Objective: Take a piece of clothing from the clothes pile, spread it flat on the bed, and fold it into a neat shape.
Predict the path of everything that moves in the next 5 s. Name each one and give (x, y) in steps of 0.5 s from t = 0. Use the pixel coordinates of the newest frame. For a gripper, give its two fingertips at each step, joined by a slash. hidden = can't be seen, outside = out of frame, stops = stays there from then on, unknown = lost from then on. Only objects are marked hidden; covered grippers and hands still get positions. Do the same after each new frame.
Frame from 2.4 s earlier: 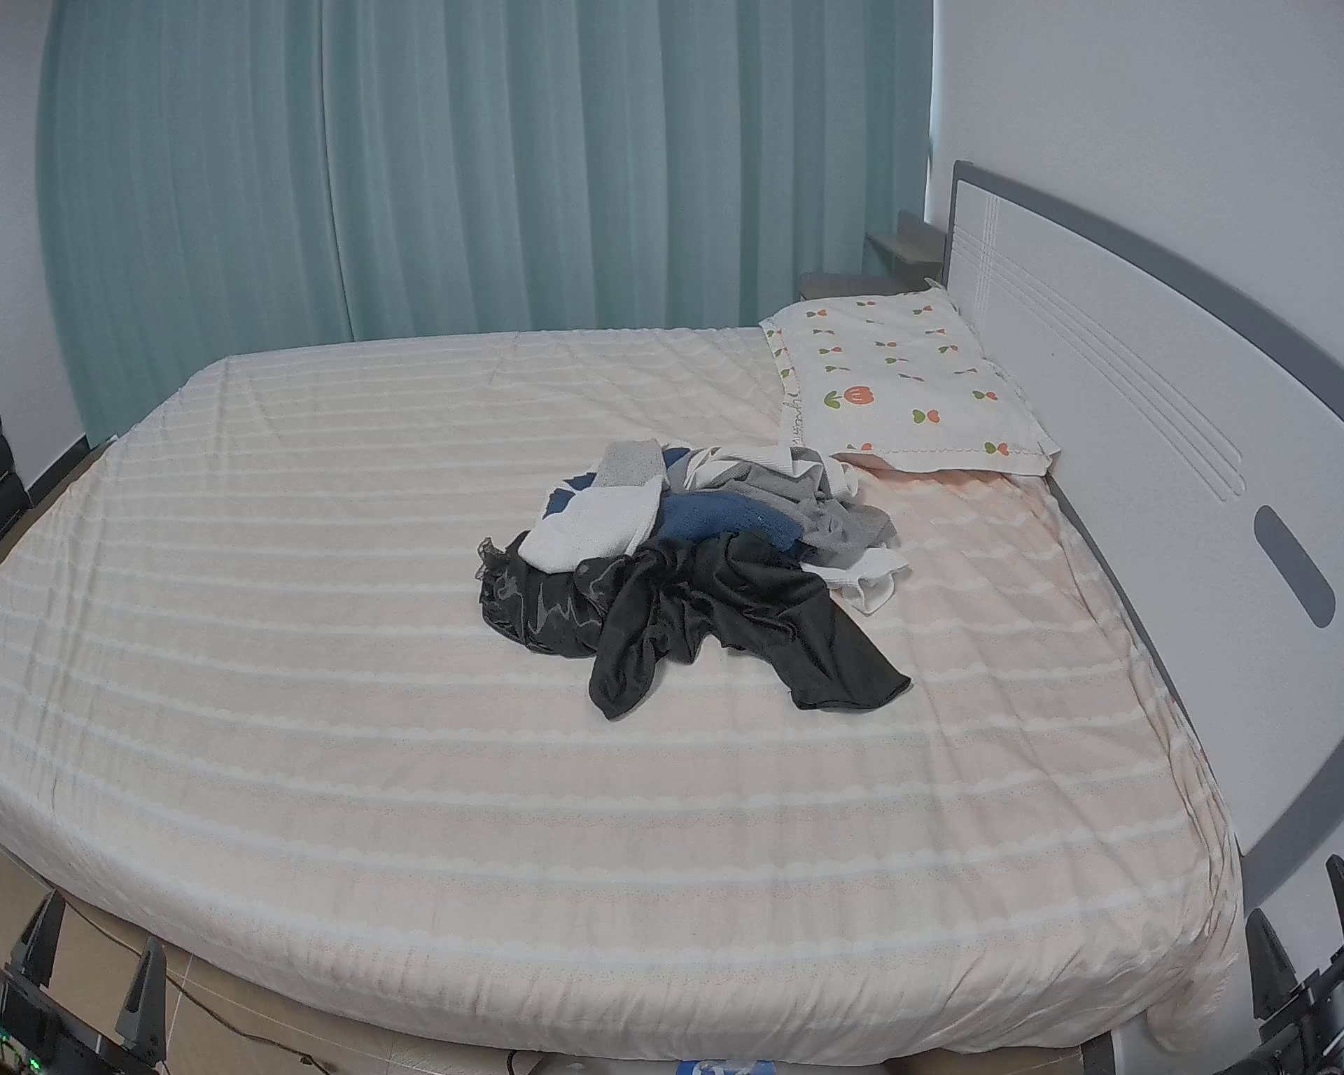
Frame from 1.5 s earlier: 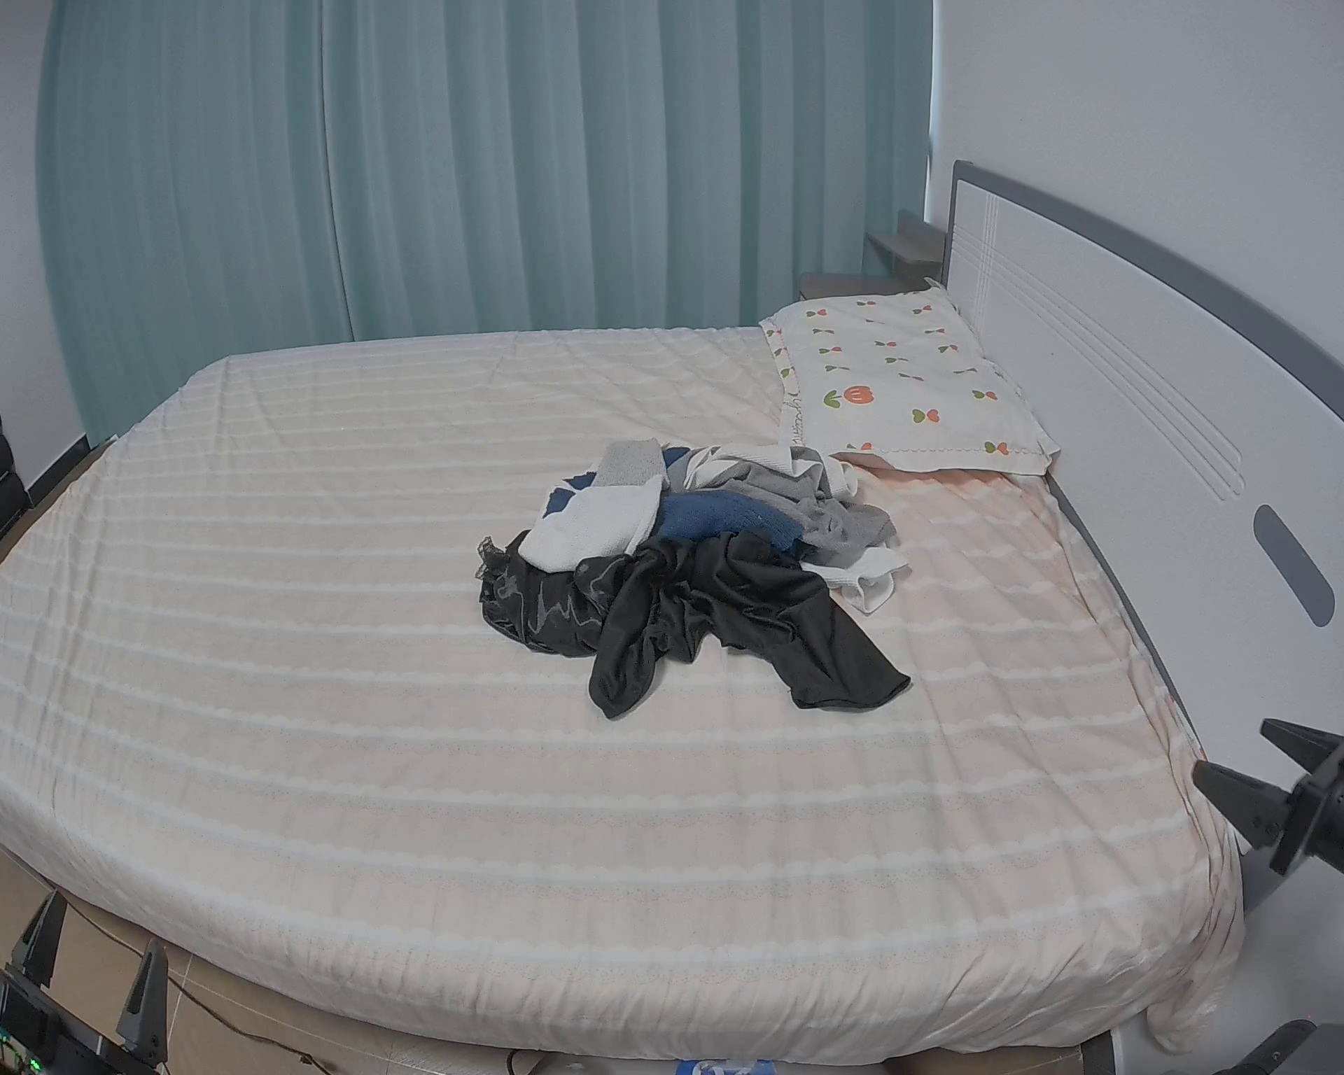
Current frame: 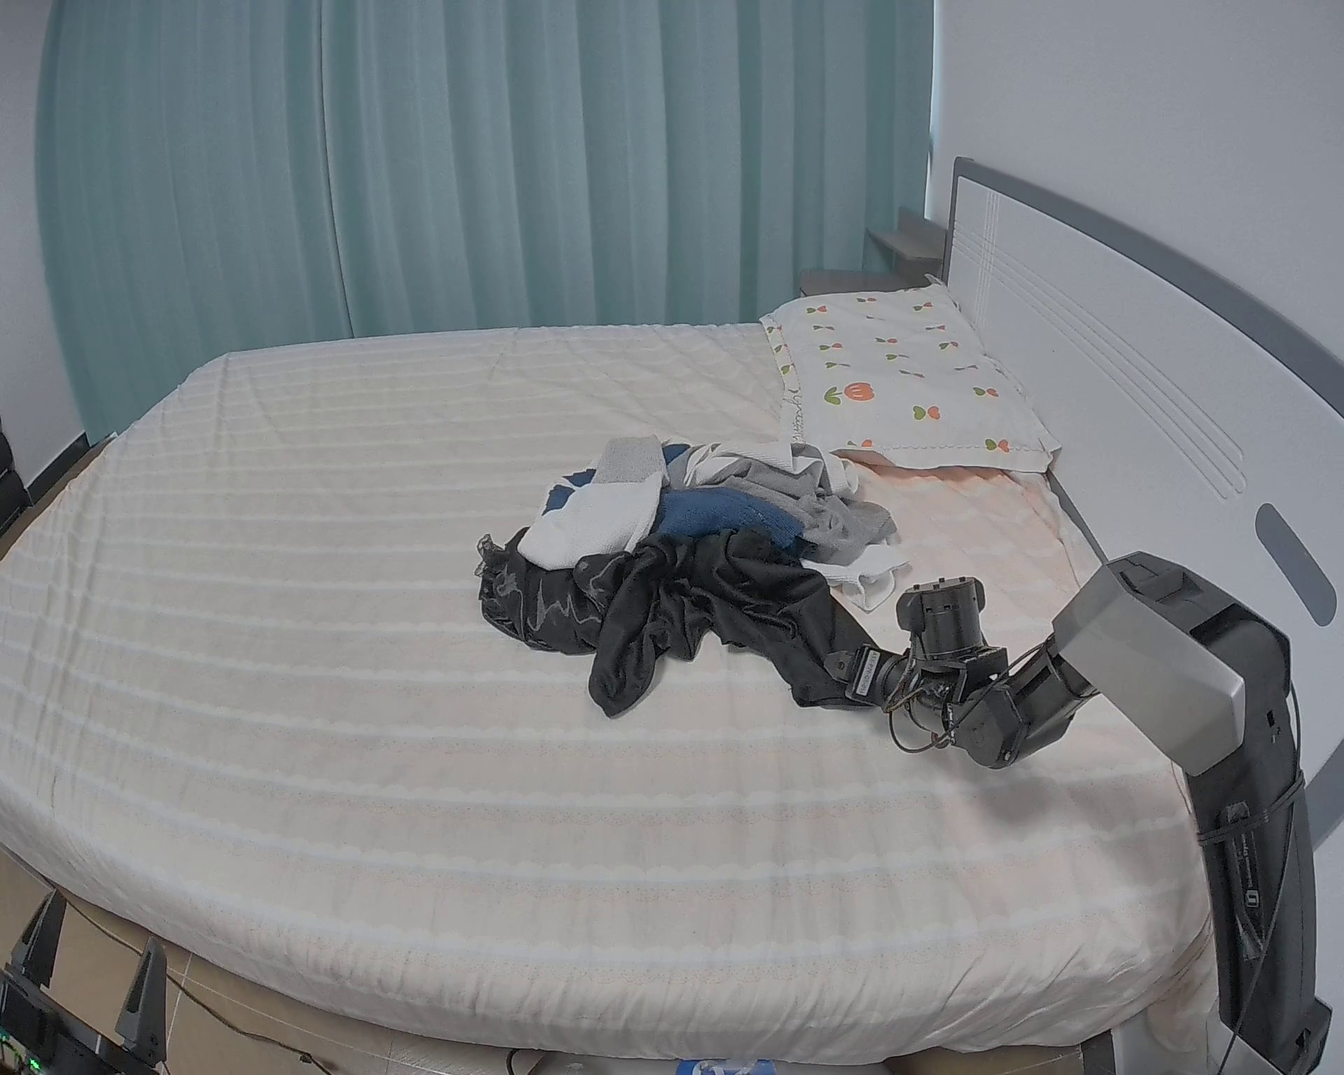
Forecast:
black T-shirt: (735, 613) (731, 613) (730, 614) (736, 628) (749, 659) (756, 679) (756, 682) (754, 672) (756, 663) (777, 659) (792, 655)
robot's left gripper: (61, 896)/(154, 942) (60, 897)/(153, 941) (59, 897)/(151, 939) (58, 895)/(148, 936) (31, 800)/(113, 846) (215, 721)/(313, 752) (464, 749)/(577, 763) (615, 759)/(721, 767) (635, 733)/(738, 737) (592, 707)/(690, 707) (602, 720)/(649, 717)
robot's right gripper: (835, 652)/(911, 676) (802, 646)/(876, 672) (825, 656)/(830, 659) (845, 693)/(851, 696) (869, 741)/(875, 744) (906, 757)/(912, 760) (894, 736)/(900, 738) (853, 678)/(859, 680) (839, 645)/(846, 647) (875, 580)/(881, 582) (893, 542)/(898, 545)

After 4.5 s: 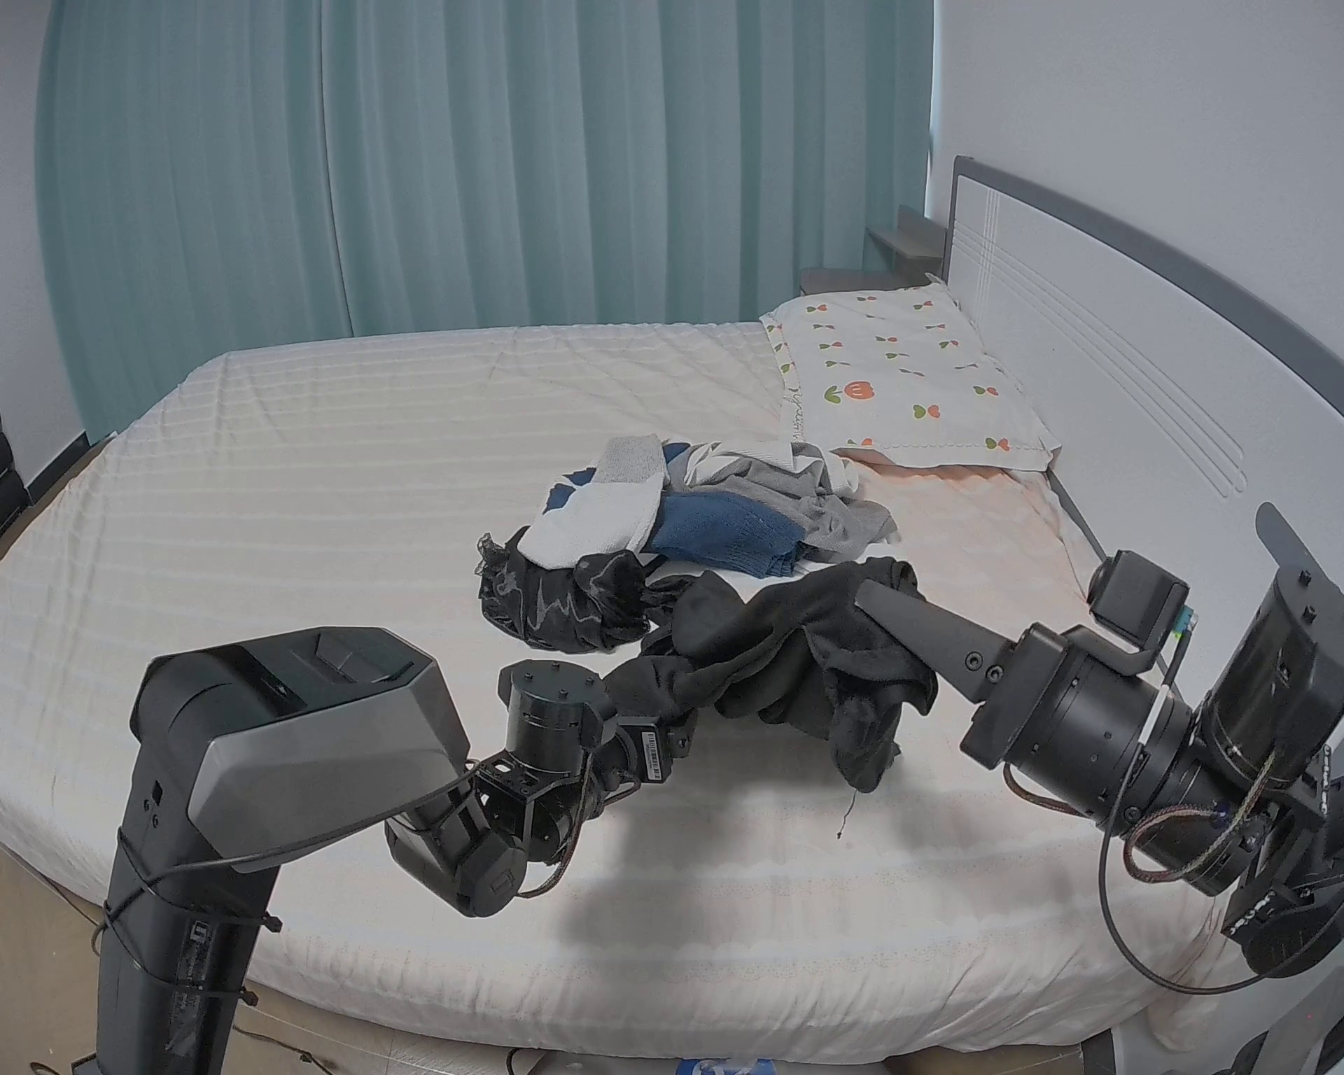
black T-shirt: (777, 659) (792, 655) (769, 684) (739, 643) (721, 689) (703, 736) (698, 733) (696, 726) (721, 726) (734, 726) (740, 729)
robot's left gripper: (592, 707)/(690, 707) (602, 720)/(649, 717) (600, 688)/(606, 686) (531, 608)/(536, 603) (532, 670)/(536, 665) (536, 675)/(541, 671) (535, 691)/(540, 686) (531, 676)/(535, 671) (527, 679)/(531, 674) (519, 672)/(523, 667) (505, 664)/(509, 658)
robot's right gripper: (875, 580)/(881, 582) (893, 542)/(898, 545) (879, 554)/(884, 557) (851, 456)/(856, 461) (810, 616)/(815, 619) (823, 648)/(829, 652) (829, 650)/(834, 653) (833, 642)/(838, 646) (837, 632)/(842, 636) (839, 626)/(844, 629) (841, 620)/(846, 624)

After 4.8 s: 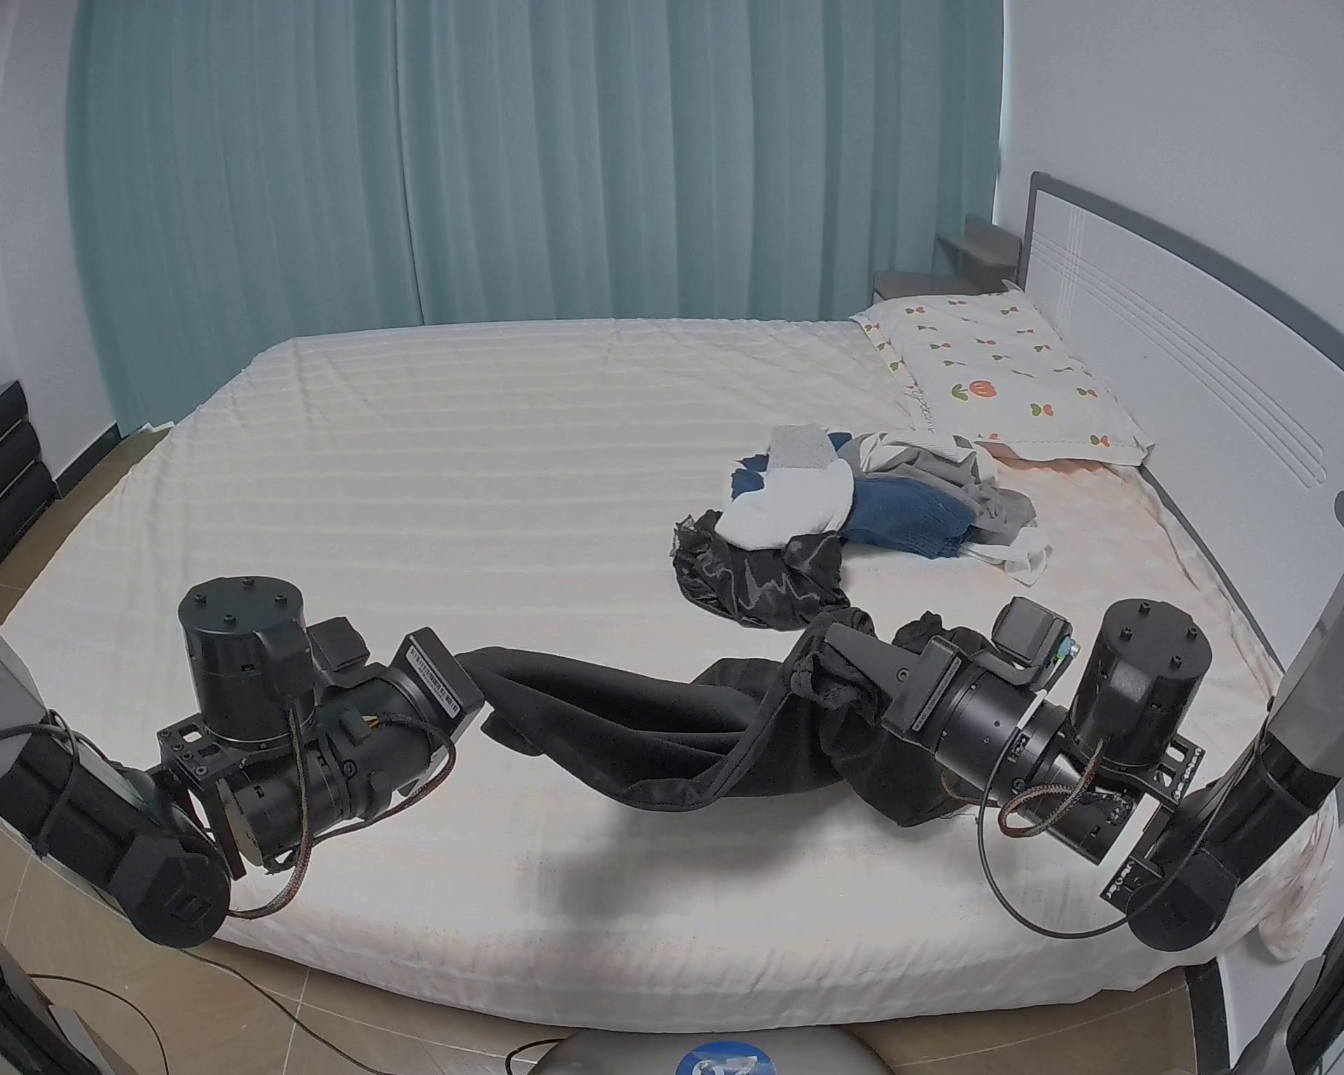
black T-shirt: (741, 726) (738, 732) (736, 737) (735, 739) (745, 749) (761, 762) (780, 733) (806, 591) (803, 627) (764, 666) (761, 702)
robot's left gripper: (511, 668)/(515, 663) (499, 667)/(503, 662) (492, 668)/(496, 662) (482, 670)/(486, 665) (461, 674)/(465, 668) (487, 755)/(491, 750) (481, 739)/(487, 735) (424, 428)/(428, 419) (481, 445)/(486, 438) (526, 493)/(531, 487) (528, 498)/(540, 483)
robot's right gripper: (840, 623)/(845, 627) (841, 618)/(846, 621) (840, 615)/(845, 619) (832, 612)/(837, 615) (844, 608)/(850, 611) (915, 671)/(921, 673) (1074, 613)/(1076, 615) (1257, 118)/(1256, 129) (1019, 166)/(1024, 173) (955, 309)/(961, 314) (943, 381)/(952, 387)

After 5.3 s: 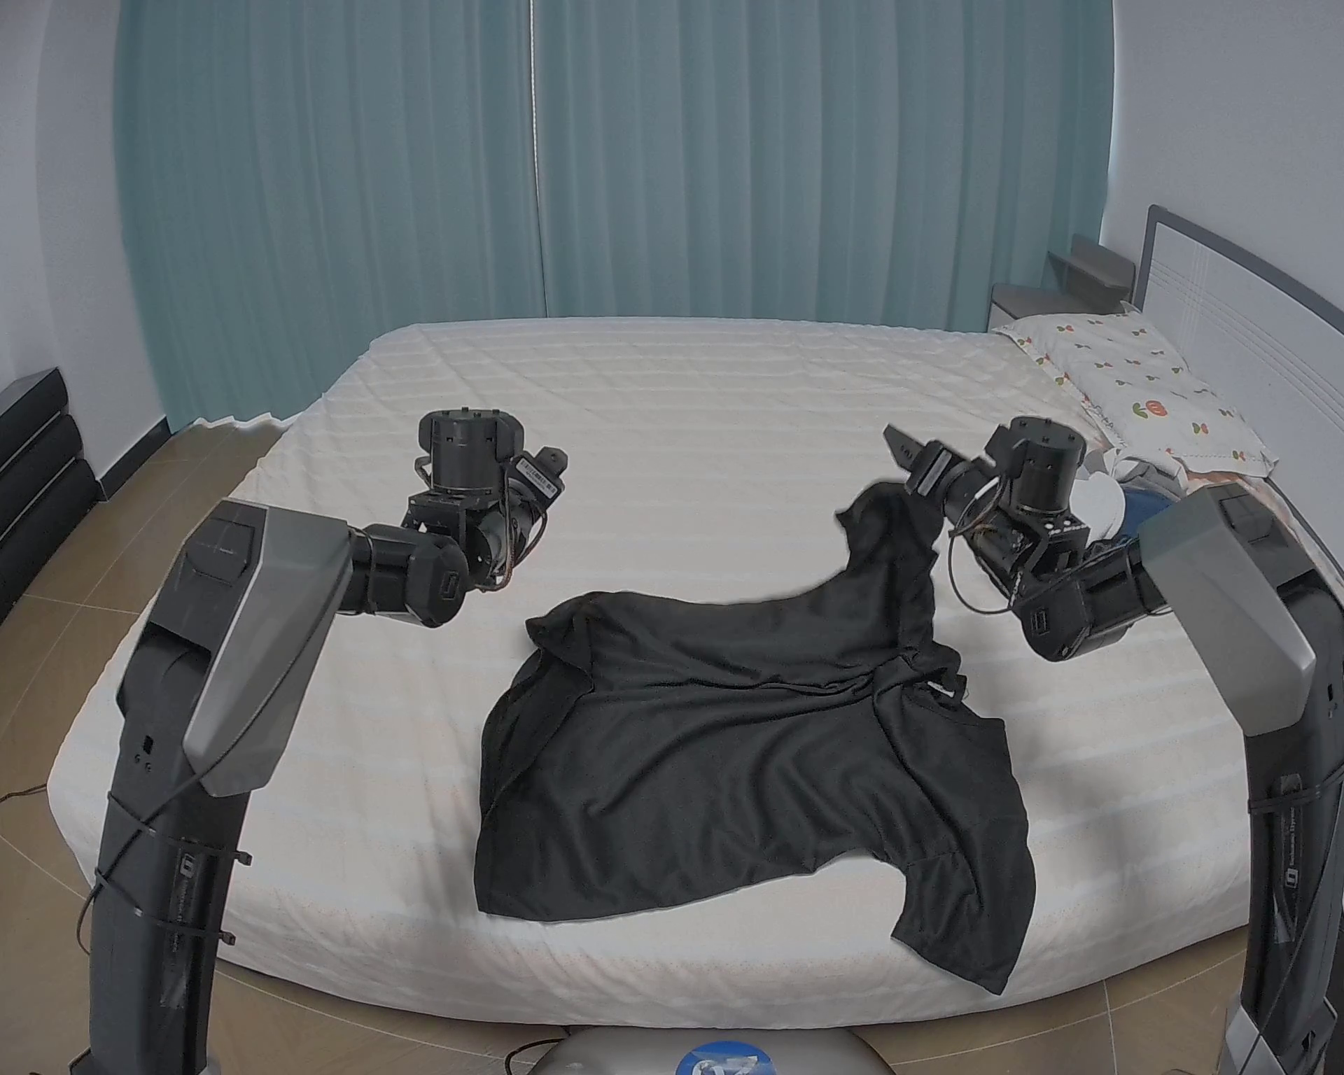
black T-shirt: (766, 741) (763, 746) (762, 747) (762, 761) (762, 778) (762, 785) (762, 785) (763, 786) (764, 787) (766, 799) (762, 827)
robot's left gripper: (502, 529)/(560, 462) (478, 589)/(535, 527) (483, 670)/(543, 604) (486, 717)/(534, 632) (482, 749)/(530, 664) (469, 838)/(547, 788) (463, 920)/(561, 896) (473, 913)/(571, 889) (487, 914)/(542, 906) (480, 938)/(487, 938) (410, 954)/(417, 955)
robot's right gripper: (898, 426)/(963, 466) (917, 541)/(984, 573) (932, 610)/(992, 651) (947, 640)/(1002, 688) (947, 673)/(1002, 718) (974, 719)/(1029, 757) (972, 758)/(1031, 786) (974, 805)/(1035, 816) (975, 839)/(1036, 841) (1016, 903)/(1020, 902) (1068, 936)/(1072, 934)

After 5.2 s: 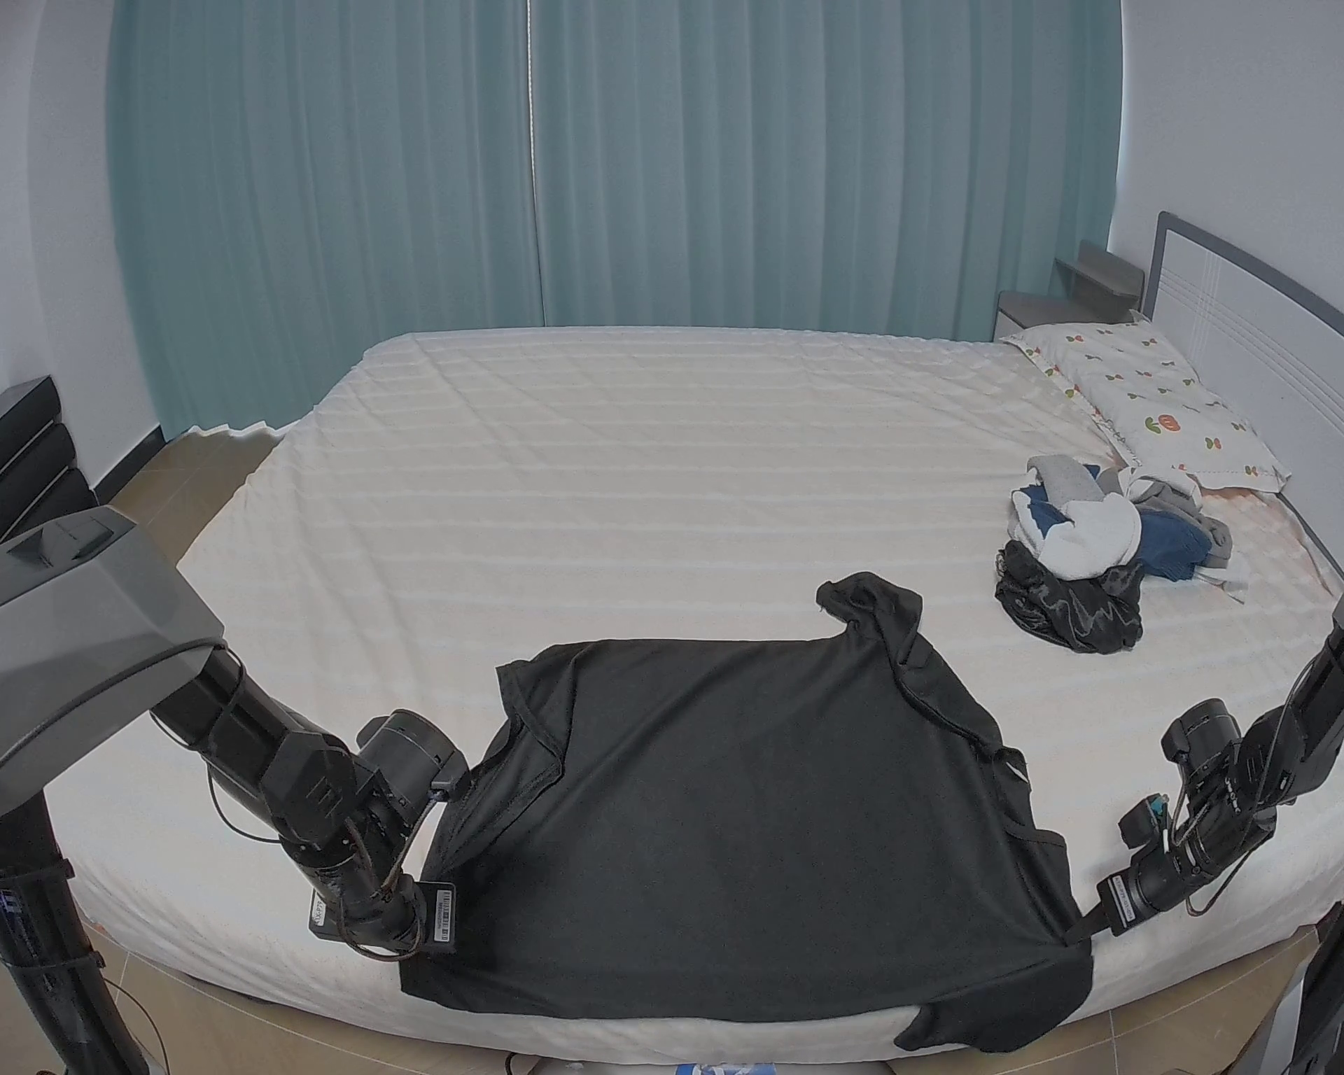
robot's left gripper: (405, 947)/(427, 950) (394, 880)/(499, 860) (461, 728)/(539, 668) (487, 709)/(553, 649) (492, 675)/(543, 607) (501, 679)/(545, 620) (493, 624)/(496, 620) (475, 619)/(477, 615) (447, 654)/(477, 578) stops
robot's right gripper: (1071, 933)/(1094, 923) (1045, 867)/(1111, 859) (992, 715)/(1051, 756) (966, 717)/(1024, 761) (958, 723)/(1017, 766) (958, 722)/(1017, 765) (960, 714)/(1018, 757) (960, 715)/(1017, 758) (957, 665)/(1015, 715) (890, 620)/(966, 651) (859, 610)/(934, 635)

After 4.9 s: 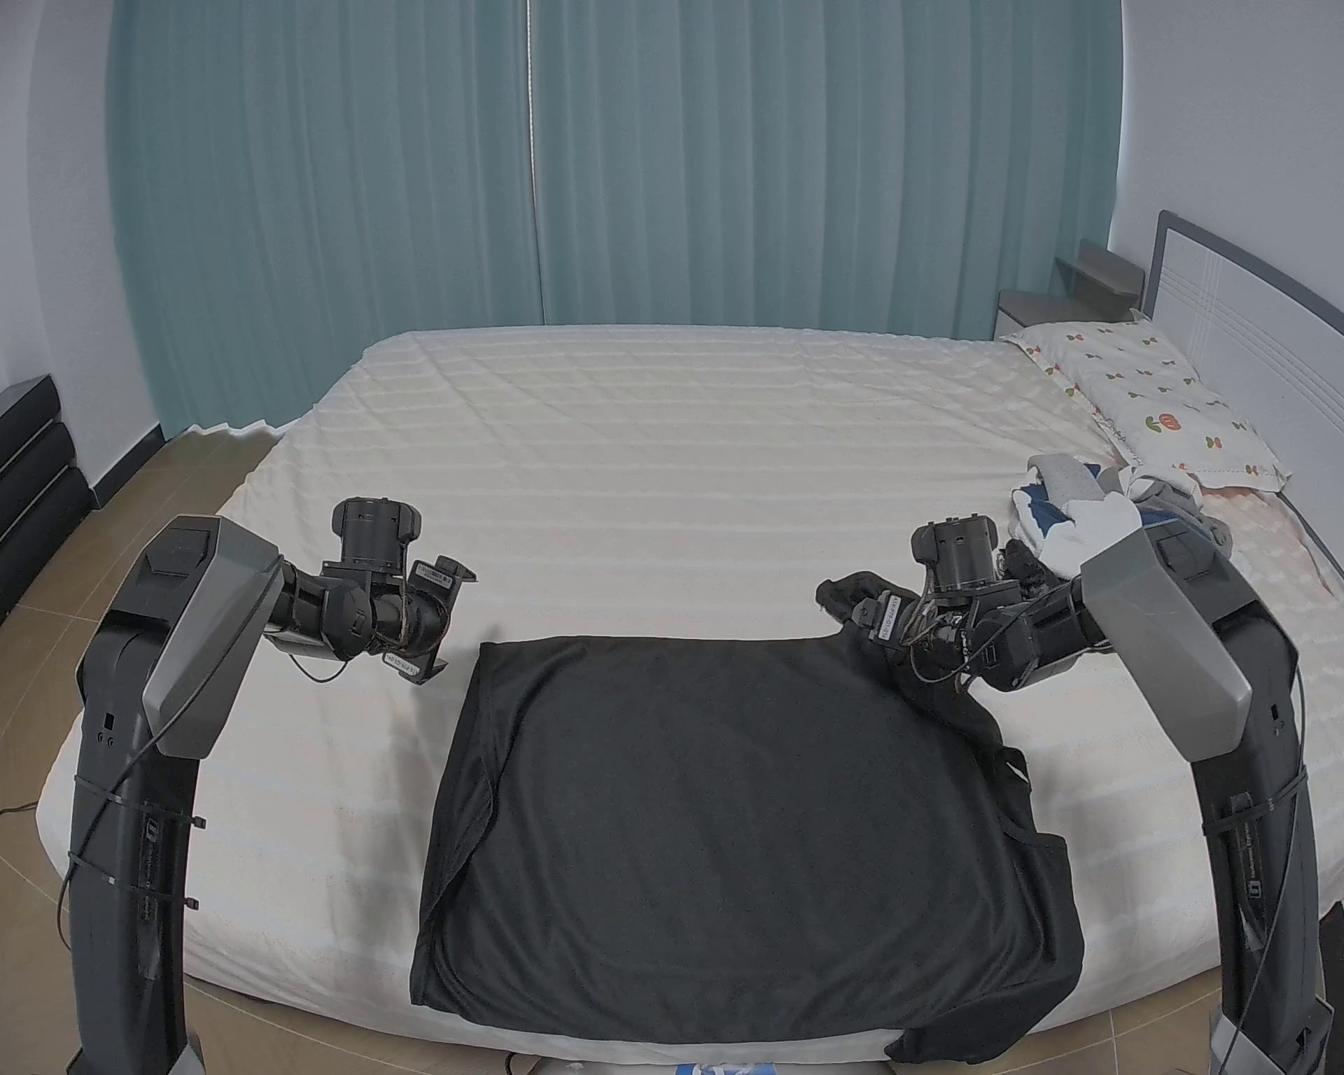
robot's left gripper: (446, 660)/(474, 580) (446, 660)/(475, 580) (447, 660)/(476, 580) (447, 660)/(476, 580) (447, 660)/(477, 580) (448, 660)/(477, 581) (448, 661)/(480, 583) (457, 665)/(493, 589) (472, 640)/(525, 577) (476, 659)/(534, 603) (498, 646)/(510, 636)
robot's right gripper: (863, 606)/(939, 631) (913, 619)/(919, 621) (957, 579)/(960, 580) (944, 561)/(1001, 593) (946, 595)/(1006, 625) (972, 613)/(977, 615) (993, 590)/(999, 593) (966, 601)/(1024, 629) (974, 620)/(1031, 653) stops

